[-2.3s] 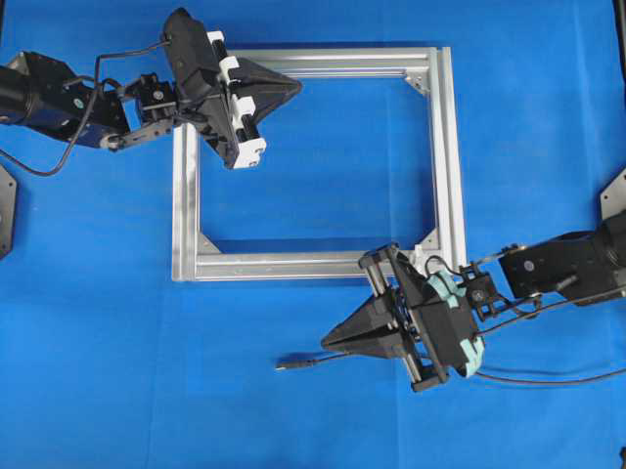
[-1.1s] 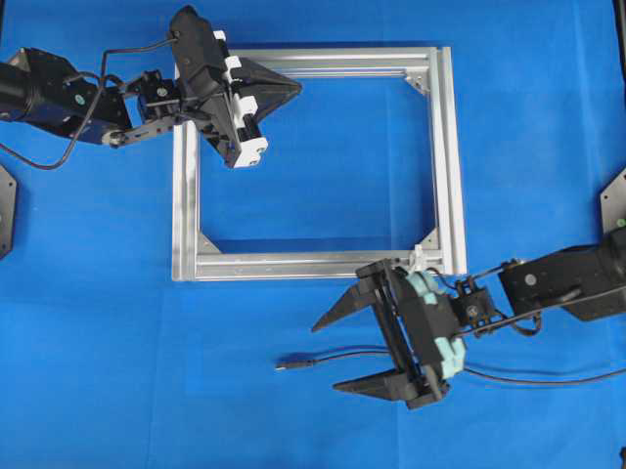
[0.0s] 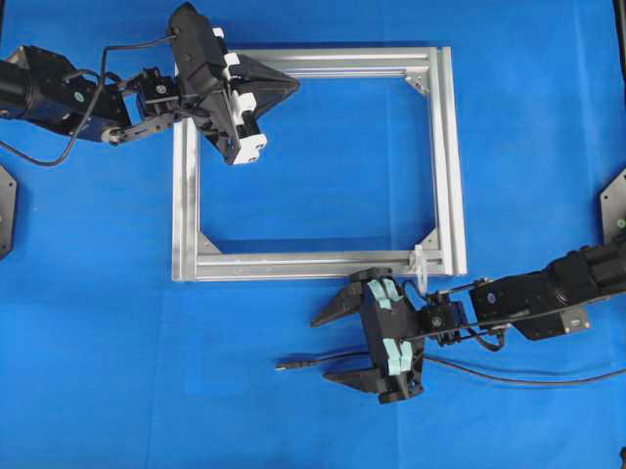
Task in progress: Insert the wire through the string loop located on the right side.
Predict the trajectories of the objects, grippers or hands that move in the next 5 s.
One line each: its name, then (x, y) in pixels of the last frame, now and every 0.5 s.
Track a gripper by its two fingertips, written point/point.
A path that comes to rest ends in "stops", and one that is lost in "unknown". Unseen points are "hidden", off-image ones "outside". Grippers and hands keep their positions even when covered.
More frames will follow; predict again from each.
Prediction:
black wire with plug: (451, 365) (450, 354) (452, 354) (454, 351) (454, 351) (456, 349) (461, 343) (474, 332) (515, 300) (534, 289) (533, 264)
robot's right gripper: (315, 380)/(307, 327) (311, 354)/(311, 353) (315, 355)/(315, 353) (321, 357)/(321, 356) (321, 357)/(321, 355) (321, 356)/(321, 355) (321, 355)/(321, 354) (357, 341)/(356, 340) (442, 309)/(442, 308) (486, 297)/(486, 296) (478, 271)/(478, 269)

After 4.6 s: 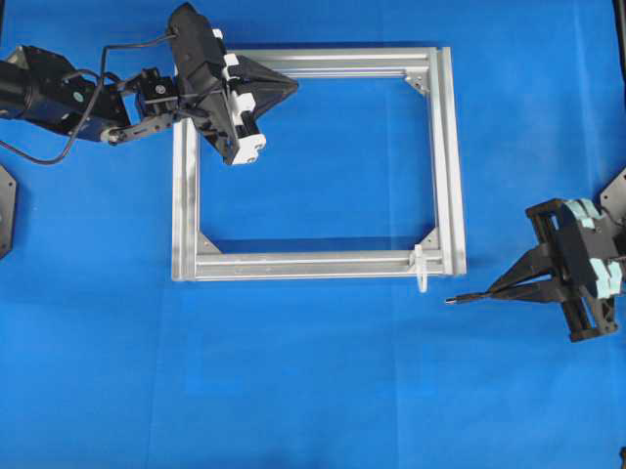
black wire with plug: (536, 288) (532, 258) (532, 258) (531, 257) (531, 257) (531, 257) (530, 257) (520, 261) (508, 265) stops
robot's left gripper: (288, 88)/(290, 91) (288, 88)/(290, 92) (288, 88)/(289, 92) (288, 88)/(289, 92) (288, 87)/(290, 91) (288, 88)/(289, 92) (288, 88)/(289, 92) (288, 88)/(289, 92) (288, 88)/(290, 92) (290, 96)/(292, 100) (295, 200)/(296, 205)
robot's right gripper: (486, 297)/(486, 296) (477, 266)/(477, 264) (476, 262)/(475, 261) (476, 262)/(476, 261) (476, 262)/(476, 261) (476, 262)/(475, 261) (475, 262)/(475, 261) (453, 263)/(452, 261) (423, 265)/(423, 264) stops

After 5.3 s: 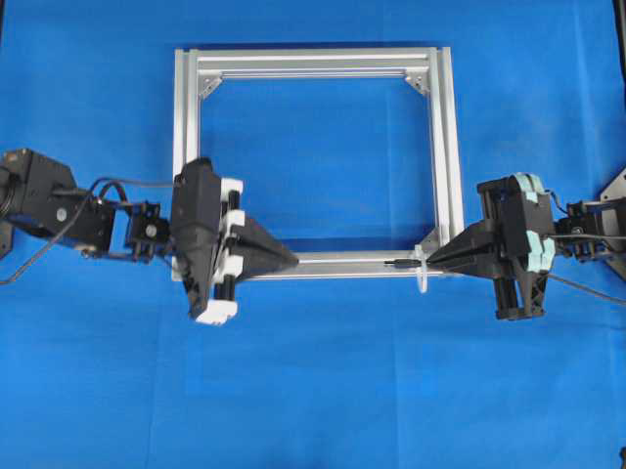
robot's left gripper: (285, 259)/(285, 264) (293, 271)/(293, 275) (372, 270)/(372, 274) (408, 271)/(408, 276) (406, 253)/(405, 295) (406, 238)/(406, 303) (396, 244)/(396, 305) (396, 244)/(396, 305) (396, 266)/(397, 276) stops
robot's right gripper: (423, 266)/(423, 264) (423, 266)/(423, 264) (423, 265)/(423, 264) (423, 266)/(423, 264) (423, 266)/(423, 264) (423, 266)/(423, 264) (423, 265)/(423, 264) (423, 266)/(423, 264) (423, 266)/(423, 265) (424, 270)/(423, 262) (427, 300)/(422, 235)

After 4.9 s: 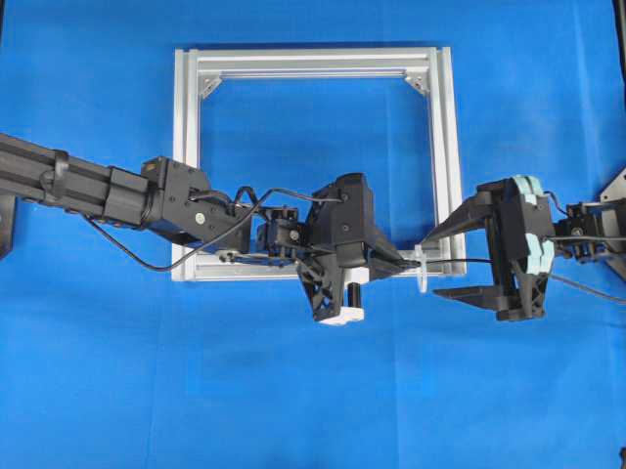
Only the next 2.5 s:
black wire with plug: (507, 265) (484, 272) (428, 288) (399, 283) (385, 280) (396, 274)
robot's left gripper: (394, 266)/(395, 276) (349, 265)/(349, 274) (247, 266)/(246, 276) (172, 268)/(170, 278) (146, 262)/(144, 271) (151, 230)/(140, 289)

